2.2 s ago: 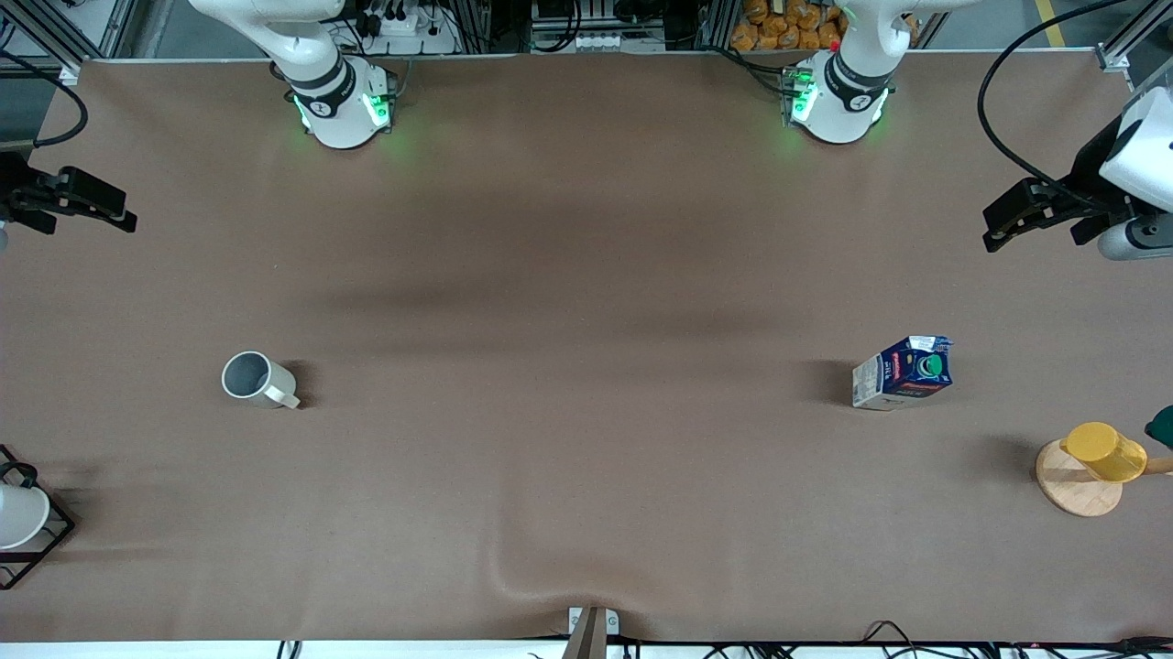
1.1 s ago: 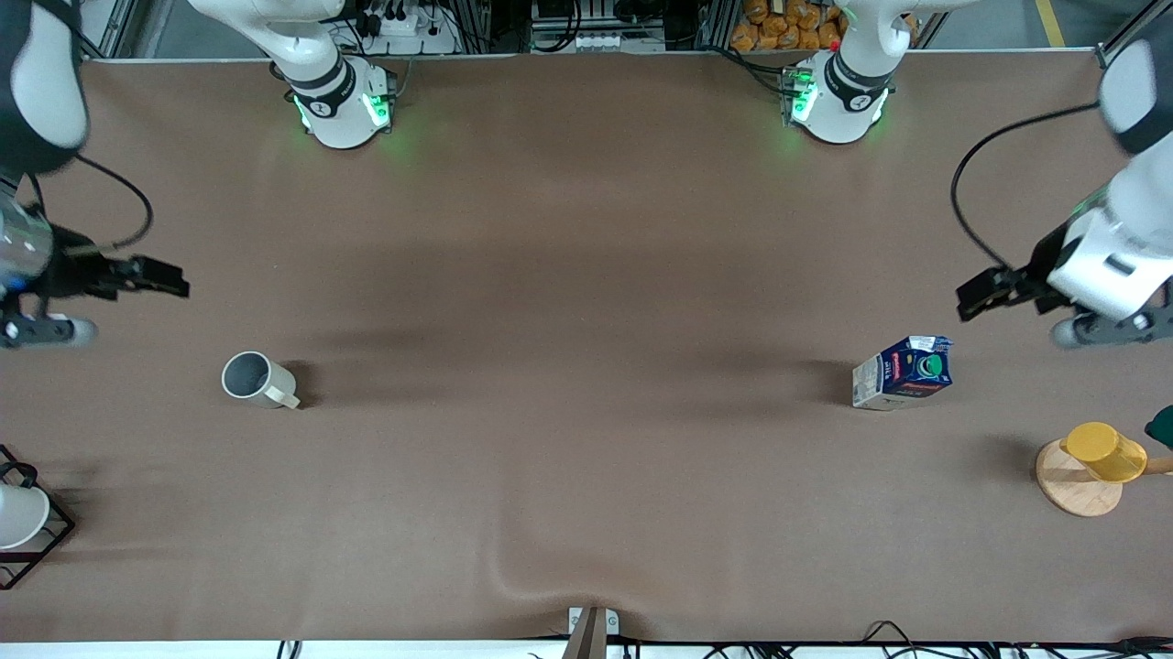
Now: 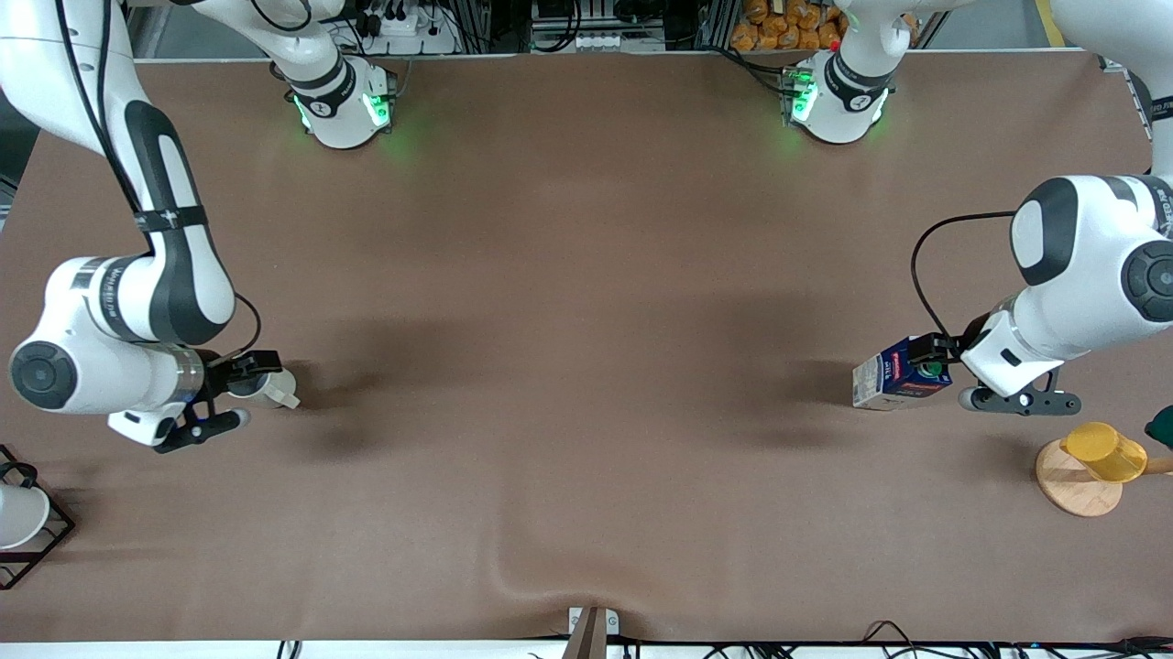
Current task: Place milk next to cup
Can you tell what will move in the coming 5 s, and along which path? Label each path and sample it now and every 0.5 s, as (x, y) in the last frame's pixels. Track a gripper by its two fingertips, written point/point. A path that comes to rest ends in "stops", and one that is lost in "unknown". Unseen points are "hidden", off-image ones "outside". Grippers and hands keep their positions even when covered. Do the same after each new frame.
grey mug: (258, 379) (258, 379) (258, 379) (258, 378) (257, 384) (281, 393) (351, 394) hidden hidden hidden hidden
blue and white milk carton: (902, 373) (902, 373) (902, 373) (902, 373) (901, 379) (899, 379) (900, 373) (902, 366) (902, 357) (862, 348) (811, 340)
robot's left gripper: (914, 362)/(974, 365) (907, 369)/(965, 372) (903, 367)/(958, 370) (905, 368)/(941, 370) (908, 374)/(935, 376) (910, 369)/(938, 372) (905, 362)/(935, 365) (919, 356)/(948, 358) (911, 346)/(941, 347) (875, 339)/(905, 338) (803, 323)/(831, 322)
robot's right gripper: (226, 385)/(276, 367) (244, 380)/(289, 358) (248, 384)/(288, 360) (267, 377)/(280, 369) (273, 378)/(276, 377) (292, 390)/(295, 389) (373, 393)/(375, 392) (491, 370)/(494, 369) (526, 358)/(529, 357) (539, 356)/(541, 355) (543, 353)/(546, 353)

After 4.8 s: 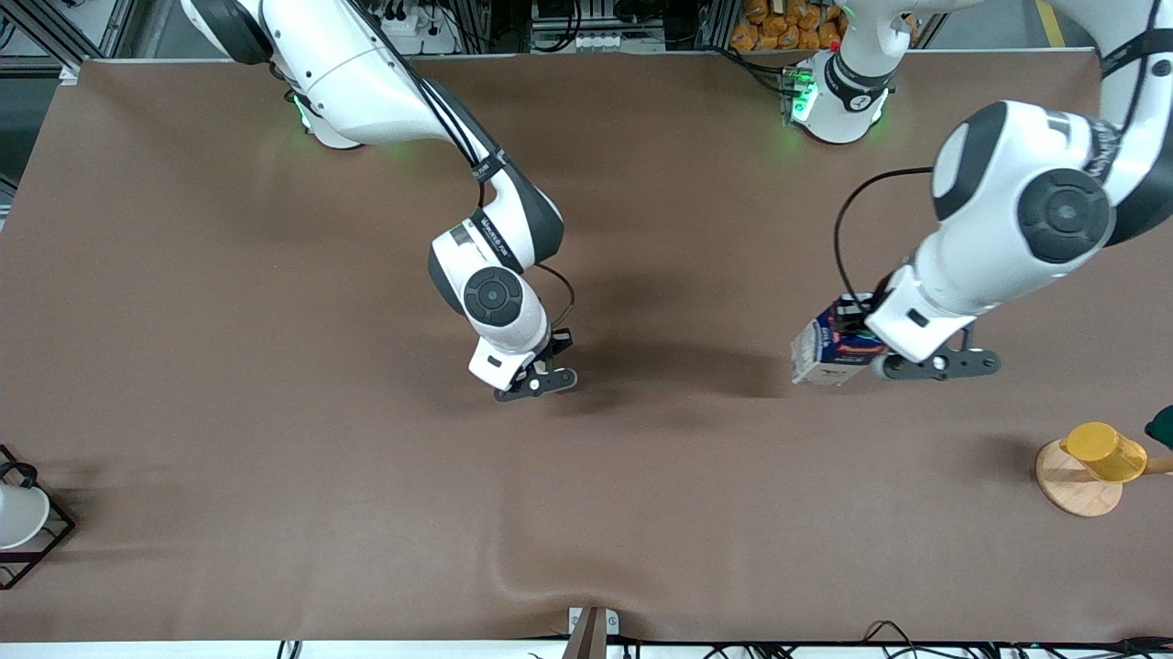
blue and white milk carton: (836, 342) (775, 336) (704, 323) (649, 308) (591, 295) (557, 302) (549, 305) (542, 302) (533, 300) stops
robot's left gripper: (841, 331)/(870, 329) (772, 320)/(800, 319) (694, 309)/(723, 307) (637, 288)/(665, 287) (576, 276)/(601, 276) (542, 283)/(567, 283) (535, 287)/(560, 288) (524, 279)/(552, 279) (506, 281)/(559, 283) (533, 273)/(594, 272) (745, 315)/(811, 291)
robot's right gripper: (539, 356)/(542, 355) (537, 354)/(556, 350) (503, 364)/(554, 353) (412, 354)/(470, 346) (264, 337)/(322, 325) (133, 297)/(195, 283) (83, 262)/(154, 251) (59, 228)/(132, 225) (53, 223)/(126, 221) (52, 225)/(125, 223) (58, 236)/(132, 233)

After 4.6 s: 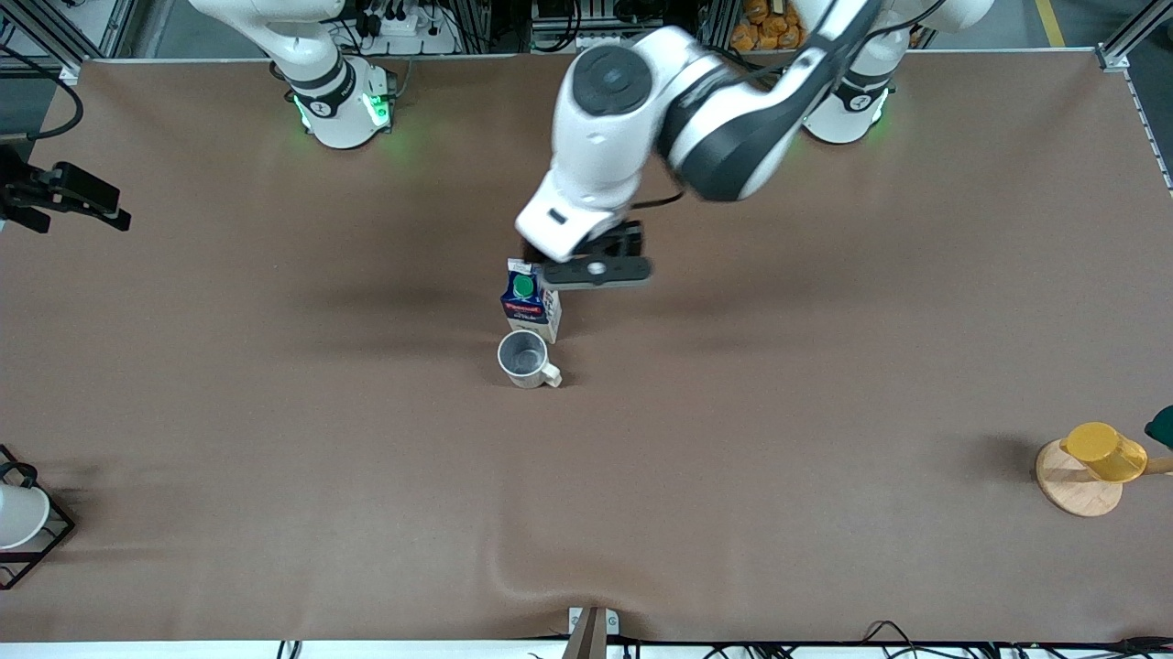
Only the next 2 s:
robot's left gripper: (546, 272)/(608, 269) (775, 321)/(839, 295) (925, 299)/(991, 271) (1000, 282)/(1079, 269) (1018, 262)/(1102, 257)

